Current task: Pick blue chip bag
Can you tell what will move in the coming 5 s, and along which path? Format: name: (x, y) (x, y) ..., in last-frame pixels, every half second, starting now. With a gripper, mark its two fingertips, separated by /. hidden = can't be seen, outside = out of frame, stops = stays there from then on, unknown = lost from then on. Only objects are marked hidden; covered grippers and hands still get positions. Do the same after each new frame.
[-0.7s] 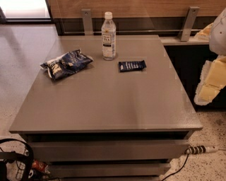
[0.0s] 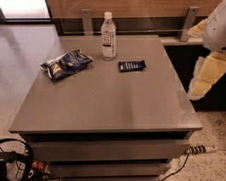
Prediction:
robot gripper with yellow fingers: (194, 97)/(189, 33) (161, 89)/(156, 26) (128, 81)/(122, 19) (101, 74)/(94, 14) (89, 71)/(81, 13) (88, 70)/(80, 14) (86, 69)/(77, 18) (82, 66)/(73, 24) (79, 68)/(68, 31) (76, 72)/(63, 39) (71, 75)/(59, 50)

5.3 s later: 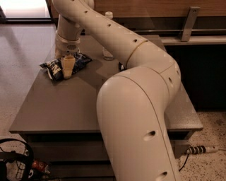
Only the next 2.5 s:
blue chip bag: (66, 65) (65, 65) (64, 64) (64, 62) (65, 56) (65, 52)
robot gripper with yellow fingers: (67, 77)/(58, 57) (65, 75)/(59, 63) (64, 73)/(60, 66) (63, 70)/(60, 63) (63, 63)/(59, 56) (62, 58)/(58, 52)

